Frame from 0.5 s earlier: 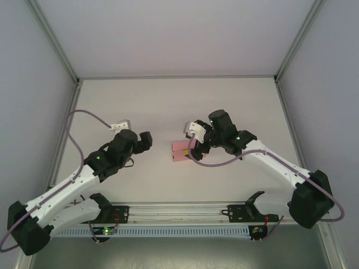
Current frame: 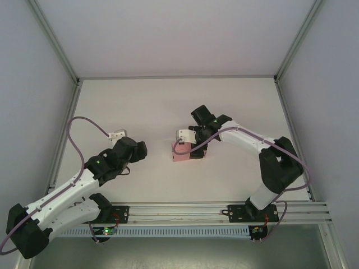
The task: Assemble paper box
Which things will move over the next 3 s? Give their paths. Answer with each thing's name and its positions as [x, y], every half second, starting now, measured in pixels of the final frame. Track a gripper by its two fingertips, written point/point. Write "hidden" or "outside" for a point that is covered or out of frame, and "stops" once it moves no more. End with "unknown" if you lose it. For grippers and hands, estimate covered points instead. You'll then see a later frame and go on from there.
pink paper box: [188, 151] [184, 148] [179, 145] stops
robot's left gripper: [122, 151]/[142, 145] [122, 150]/[141, 144] [121, 152]/[141, 145] [118, 142]/[139, 137] [95, 131]/[116, 127] [105, 131]/[124, 130] [104, 127]/[123, 125]
robot's right gripper: [189, 153]/[189, 137] [183, 144]/[183, 136] [180, 151]/[179, 136] [182, 147]/[189, 127] [229, 124]/[249, 120] [229, 128]/[248, 124] [232, 120]/[251, 119]

